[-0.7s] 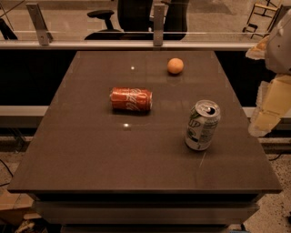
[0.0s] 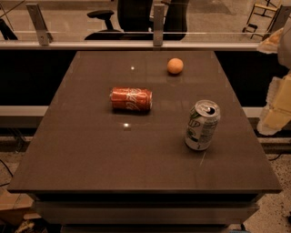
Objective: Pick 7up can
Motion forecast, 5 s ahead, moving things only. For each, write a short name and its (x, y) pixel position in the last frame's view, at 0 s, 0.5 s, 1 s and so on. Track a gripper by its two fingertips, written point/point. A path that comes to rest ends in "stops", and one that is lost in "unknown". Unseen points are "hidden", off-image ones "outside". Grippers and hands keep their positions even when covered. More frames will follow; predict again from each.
robot gripper: (258, 48)/(260, 129) (268, 47)/(271, 129) (279, 46)/(282, 128) (285, 47)/(289, 130) (283, 55)/(289, 138) (270, 64)/(279, 143) (262, 69)/(271, 146) (258, 72)/(266, 148) (255, 75)/(259, 149) (248, 79)/(249, 150) (234, 84)/(236, 152)

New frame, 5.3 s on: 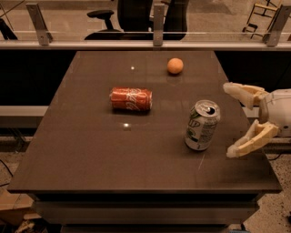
7up can: (202, 126) (202, 126) (202, 126) (202, 126) (202, 126) (202, 125) (201, 125) (202, 124) (205, 123) (209, 118) (213, 108)
robot gripper: (224, 87)/(228, 153) (214, 89)/(220, 153) (204, 90)/(212, 152) (199, 91)/(207, 151) (195, 92)/(202, 149) (188, 101)/(192, 137) (185, 106)/(188, 132) (186, 107)/(188, 130) (188, 106)/(190, 130) (192, 101)/(194, 125) (194, 92)/(197, 117)

